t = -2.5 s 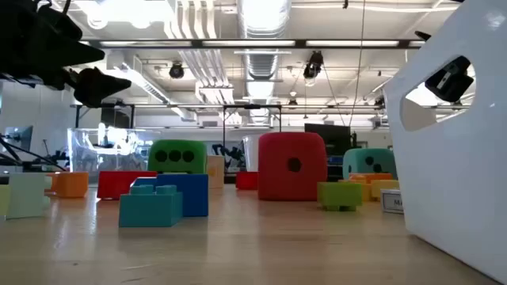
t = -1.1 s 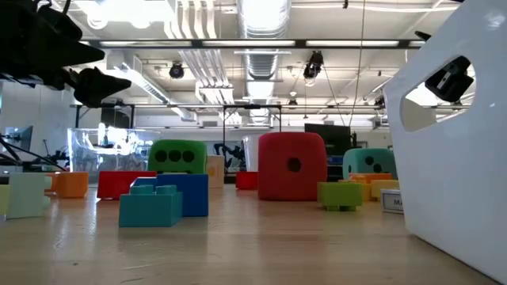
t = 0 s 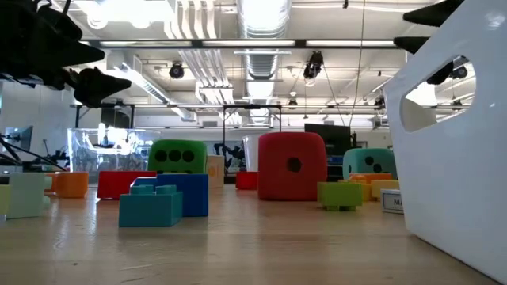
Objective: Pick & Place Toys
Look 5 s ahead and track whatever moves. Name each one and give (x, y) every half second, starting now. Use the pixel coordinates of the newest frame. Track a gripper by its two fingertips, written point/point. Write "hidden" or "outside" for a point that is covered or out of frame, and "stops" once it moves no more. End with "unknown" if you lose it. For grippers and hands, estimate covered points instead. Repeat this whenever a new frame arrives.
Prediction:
robot's left gripper: (129, 84)/(101, 57) (129, 84)/(101, 57) (127, 23)/outside (133, 47)/outside (134, 68)/(123, 33) (126, 95)/(120, 62) (47, 134)/(83, 114) (34, 159)/(90, 146) (38, 175)/(98, 162) (40, 185)/(100, 177) (45, 195)/(88, 191)
robot's right gripper: (401, 26)/(394, 46) (382, 35)/(388, 55) (362, 18)/(369, 37) (349, 31)/(359, 48) stops

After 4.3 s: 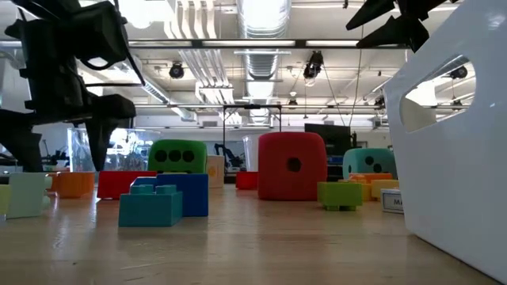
orange toy block: (71, 184) (74, 184) (68, 183) (77, 153) (151, 40) (184, 16) (204, 8) (221, 4) (234, 3) (244, 4) (309, 6)
robot's left gripper: (41, 181)/(100, 172) (38, 193)/(90, 188) (56, 195)/(78, 192) (72, 161)/(90, 153) (156, 55)/(167, 36) (193, 21)/outside (213, 7)/outside outside (222, 5)/outside (217, 22)/outside (194, 31)/outside
robot's right gripper: (349, 33)/(358, 49) (349, 33)/(358, 49) (349, 33)/(358, 49) (341, 17)/(349, 37) (277, 5)/(290, 28) (235, 1)/(252, 21) outside/(247, 9) outside/(247, 9) (244, 7)/(244, 7) (252, 7)/(252, 7) (324, 16)/(324, 16)

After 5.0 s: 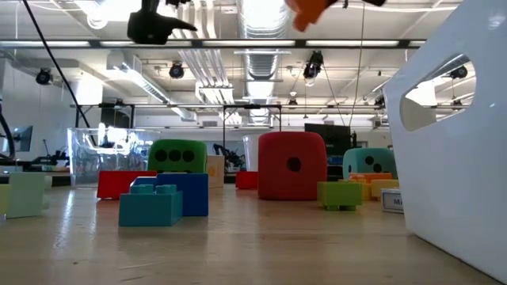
orange toy block: (309, 6) (388, 63) (438, 115) hidden hidden hidden hidden hidden hidden hidden hidden
robot's left gripper: (194, 31)/outside (141, 68)/(160, 19) (128, 67)/(146, 20) (132, 70)/(150, 25) (132, 70)/(150, 26) (132, 71)/(150, 27) (132, 71)/(149, 27) (133, 71)/(149, 26) (132, 73)/(152, 31) (132, 73)/(151, 31) (122, 77)/(137, 37)
robot's right gripper: (324, 16)/(324, 16) (425, 59)/(425, 60) (471, 124)/(471, 124) (487, 141)/(487, 141) (490, 154)/(490, 154) (471, 164)/(471, 164) (471, 165)/(471, 165) (460, 165)/(473, 161) (451, 159)/(487, 153) (418, 122)/(445, 123) (325, 81)/(331, 90)

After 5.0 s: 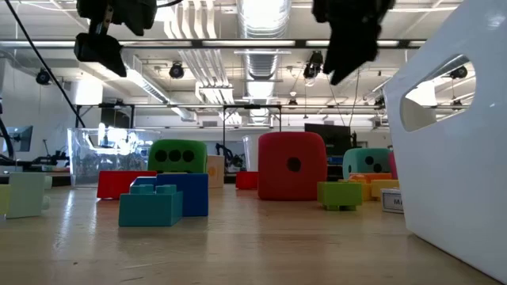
large red foam die: (292, 166) (292, 166) (292, 166) (292, 166) (292, 166) (288, 166) (279, 166) (272, 166) (265, 166) (253, 148) (245, 61)
robot's left gripper: (122, 77)/(137, 37) (109, 71)/(123, 34) (110, 70)/(124, 32) (110, 70)/(124, 32) (111, 71)/(128, 35) (112, 71)/(128, 35) (116, 69)/(132, 32) (117, 68)/(132, 30) (115, 67)/(131, 28) (125, 64)/(143, 23) (167, 31)/outside
robot's right gripper: (325, 81)/(331, 90) (294, 102)/(295, 113) (284, 98)/(288, 110) (283, 101)/(305, 117) (279, 128)/(312, 144) (280, 113)/(313, 130) (288, 138)/(324, 154) (269, 155)/(304, 180) (277, 165)/(289, 175) (259, 131)/(266, 138) (263, 49)/(265, 52)

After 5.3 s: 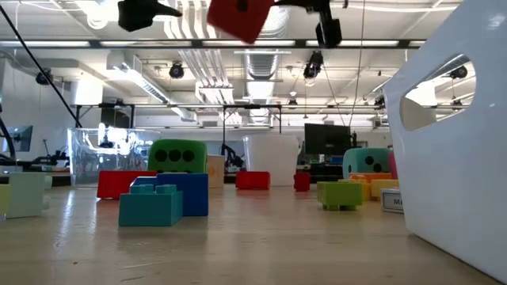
robot's left gripper: (184, 12)/outside outside outside outside outside outside outside outside outside outside outside
robot's right gripper: (265, 0)/(265, 2) outside outside outside outside outside outside outside outside outside outside

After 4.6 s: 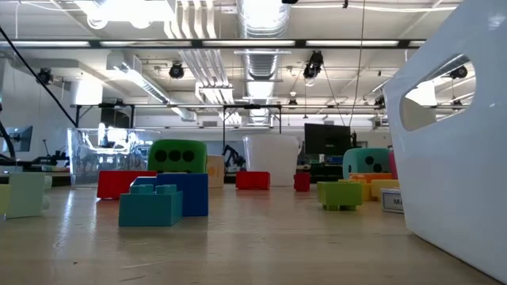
large red foam die: hidden hidden (172, 29) (142, 91) (123, 125) (115, 145) (117, 149) (117, 152) (112, 160) stops
robot's left gripper: outside outside (157, 31)/(161, 22) (128, 80)/(134, 76) (124, 111)/(128, 110) (114, 127)/(117, 127) (123, 127)/(124, 127) (118, 132)/(119, 132) (117, 141)/(117, 141) (110, 140)/(119, 142) (108, 140)/(126, 142)

